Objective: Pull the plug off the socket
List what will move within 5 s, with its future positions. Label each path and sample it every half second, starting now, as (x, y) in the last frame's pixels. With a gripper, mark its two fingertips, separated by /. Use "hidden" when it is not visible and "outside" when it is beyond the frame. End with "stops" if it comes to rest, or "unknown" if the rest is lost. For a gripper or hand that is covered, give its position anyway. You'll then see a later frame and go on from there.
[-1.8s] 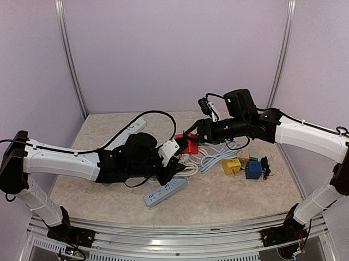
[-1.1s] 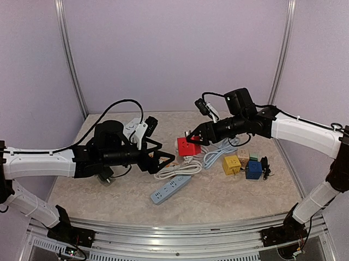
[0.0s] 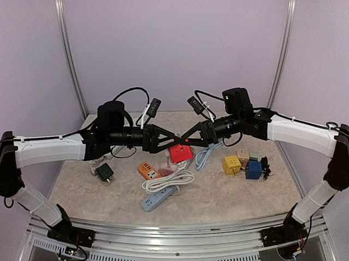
red cube socket: (181, 152) (182, 152) (179, 153) (175, 149) (168, 140) (167, 140) (165, 139) (164, 138) stops
orange power strip: (152, 175) (152, 176) (151, 176) (146, 178) (138, 180) stops
round pink socket: (166, 173) (168, 172) (166, 173) (163, 171) (159, 169) (159, 169) (158, 169) (157, 169) (156, 169) stops
white plug with bundled cord: (183, 165) (184, 165) (180, 166) (175, 162) (171, 154) (170, 153) (169, 152) (168, 151) stops
round pale pink plug: (168, 153) (170, 155) (167, 156) (163, 152) (158, 145) (156, 145) (155, 144) (154, 143) stops
robot's left gripper: (174, 136)/(179, 141) (179, 144)/(182, 148) (176, 141)/(178, 144) (169, 143)/(173, 142) (160, 139)/(165, 133) (158, 139)/(164, 133) (157, 138)/(163, 132) (156, 136)/(160, 130) (155, 136)/(159, 130) stops
robot's right gripper: (180, 141)/(182, 139) (181, 142)/(181, 139) (182, 138)/(185, 135) (193, 121)/(200, 117) (173, 151)/(181, 152) (165, 152)/(171, 153) (162, 155)/(167, 156) stops

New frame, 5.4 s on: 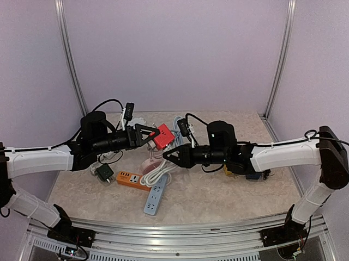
red cube socket: (162, 136) (165, 135) (164, 136) (162, 135) (162, 134) (161, 133) (157, 132) (148, 127) (141, 124) (128, 120) (123, 119)
light blue power strip: (156, 195) (156, 194) (156, 195) (157, 195) (159, 195) (158, 194) (159, 191) (170, 184) (195, 170) (188, 156) (183, 150)
orange power strip: (135, 181) (136, 182) (136, 182) (135, 182) (136, 182) (137, 183) (137, 182) (143, 181) (169, 178) (180, 174) (194, 167)
round pink socket: (152, 167) (153, 167) (151, 168) (152, 168) (154, 167) (152, 167) (149, 165) (145, 164) (136, 164) (120, 162) (117, 162)
white plug with bundled cord: (168, 148) (170, 148) (169, 148) (168, 148) (170, 147) (171, 146) (173, 145) (192, 136) (216, 123) (222, 120) (236, 117)
round pale pink plug: (152, 144) (154, 144) (153, 144) (152, 143) (152, 142) (151, 141) (148, 139) (140, 134) (131, 130) (117, 126) (112, 125)
robot's left gripper: (152, 134)/(158, 131) (154, 133)/(160, 130) (152, 133)/(160, 130) (151, 133)/(157, 129) (152, 133)/(157, 129) (150, 132)/(157, 128) (146, 131)/(153, 127) (138, 126)/(145, 121) (130, 121)/(136, 116) (118, 116)/(123, 110) (112, 115)/(117, 110)
robot's right gripper: (165, 155)/(168, 154) (166, 153)/(169, 154) (165, 153)/(167, 155) (166, 154)/(169, 154) (170, 152)/(174, 151) (170, 151)/(173, 152) (171, 151)/(174, 152) (190, 144)/(194, 144) (218, 126)/(222, 126) (218, 127)/(222, 127) (239, 120)/(243, 121)

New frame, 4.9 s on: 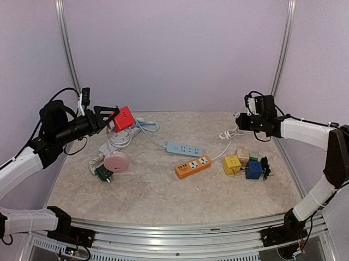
red cube socket: (122, 119) (126, 122) (129, 124) (137, 127) (147, 131) (155, 134) (158, 135) (159, 135) (161, 135) (162, 137) (169, 140)
light blue power strip: (184, 150) (182, 152) (179, 155) (183, 157) (189, 157) (192, 158) (194, 158) (196, 158) (197, 157) stops
orange power strip: (193, 167) (198, 165) (202, 163) (204, 162) (204, 162) (205, 163) (206, 164) (206, 164) (206, 164) (206, 165) (208, 166)
round pink socket: (116, 162) (119, 164) (122, 165) (128, 169) (133, 172) (134, 171) (136, 171) (137, 171) (137, 171) stops
white plug with bundled cord: (238, 116) (226, 122) (215, 128) (210, 130) (210, 130) hidden hidden hidden hidden hidden hidden
round pale pink plug: (111, 125) (114, 127) (118, 128) (126, 132) (137, 136) (144, 138) (148, 139) (149, 139) (150, 139) (151, 141) (159, 142)
robot's left gripper: (113, 115)/(117, 110) (116, 117)/(120, 113) (122, 120)/(125, 115) (128, 124)/(134, 119) (136, 126)/(143, 121) (145, 131)/(153, 126) (149, 131)/(157, 127) (149, 130)/(157, 126) (151, 131)/(159, 127) (151, 131)/(159, 127) (140, 121)/(153, 117)
robot's right gripper: (237, 121)/(240, 121) (235, 129)/(239, 130) (232, 126)/(245, 127) (218, 113)/(231, 109) (192, 130)/(205, 124) (163, 145)/(177, 138) (156, 152)/(171, 146) (154, 150)/(170, 143) (151, 145)/(167, 139) (154, 144)/(167, 139) (164, 151)/(176, 146)

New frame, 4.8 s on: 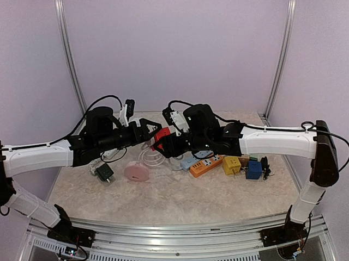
red cube socket: (162, 139) (176, 141) (177, 143) (179, 142) (179, 142) (180, 142) (181, 143) (183, 144) stops
round pink socket: (137, 171) (142, 171) (147, 175) (148, 176) (148, 176) (148, 176) (149, 176) (150, 177) (152, 178) stops
round pale pink plug: (152, 141) (167, 144) (169, 146) (171, 145) (170, 145) (171, 145) (172, 146) (174, 147) (176, 147) stops
robot's left gripper: (149, 131)/(161, 126) (138, 121)/(153, 126) (158, 142)/(170, 153) (162, 140)/(172, 151) (164, 139)/(175, 152) (167, 141)/(175, 151) (169, 143)/(175, 150) (171, 145)/(177, 153) (174, 144)/(180, 152) stops
robot's right gripper: (155, 146)/(167, 141) (172, 149)/(183, 144) (175, 151)/(185, 146) (176, 150)/(186, 145) (176, 151)/(185, 145) (176, 150)/(185, 145) (177, 151)/(186, 145) (180, 155)/(188, 147) (182, 151)/(192, 146) stops

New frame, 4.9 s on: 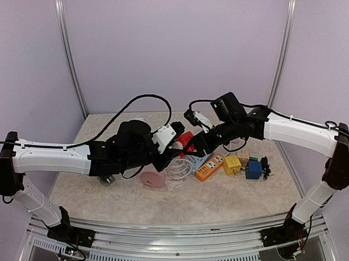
round pale pink plug: (177, 146) (179, 148) (181, 147) (183, 147) (184, 147) (184, 147) (182, 146) (181, 146) (180, 147) (177, 146) (175, 146)
robot's right gripper: (183, 152)/(192, 146) (185, 153)/(193, 147) (187, 151)/(196, 145) (189, 150)/(198, 146) (190, 152)/(199, 147) (191, 152)/(199, 147) (188, 150)/(198, 146) (187, 150)/(197, 146) (186, 152)/(195, 146) (184, 150)/(194, 144) (182, 149)/(193, 144)

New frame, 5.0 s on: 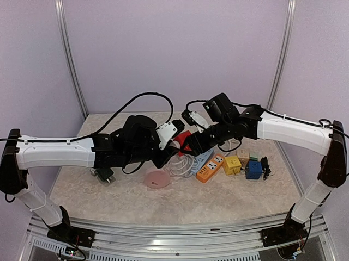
red cube socket: (183, 142) (183, 141) (184, 141) (183, 141) (183, 141) (182, 141) (185, 138) (191, 134) (194, 130) stops
light blue power strip: (201, 160) (201, 160) (201, 160) (201, 160) (201, 160) (202, 160) (205, 157) (209, 154) stops
round pink socket: (157, 178) (156, 178) (156, 179) (156, 178) (156, 179) (156, 179) (156, 178) (155, 178) (146, 177) (138, 177) (136, 179)
round pale pink plug: (175, 146) (175, 145) (176, 145) (175, 144) (174, 145) (173, 145) (170, 144) (162, 141) (139, 139) (118, 143) (111, 154)
robot's left gripper: (172, 144)/(178, 151) (171, 142)/(176, 149) (172, 142)/(178, 149) (171, 141)/(177, 147) (171, 142)/(177, 148) (170, 141)/(176, 147) (166, 142)/(173, 149) (160, 140)/(166, 146) (129, 138)/(136, 139) (116, 144)/(122, 142) (110, 149)/(123, 145)
robot's right gripper: (182, 149)/(193, 144) (181, 149)/(190, 143) (183, 148)/(193, 143) (183, 147)/(192, 142) (183, 147)/(193, 142) (182, 147)/(191, 142) (187, 142)/(198, 138) (188, 141)/(198, 137) (192, 134)/(202, 129) stops

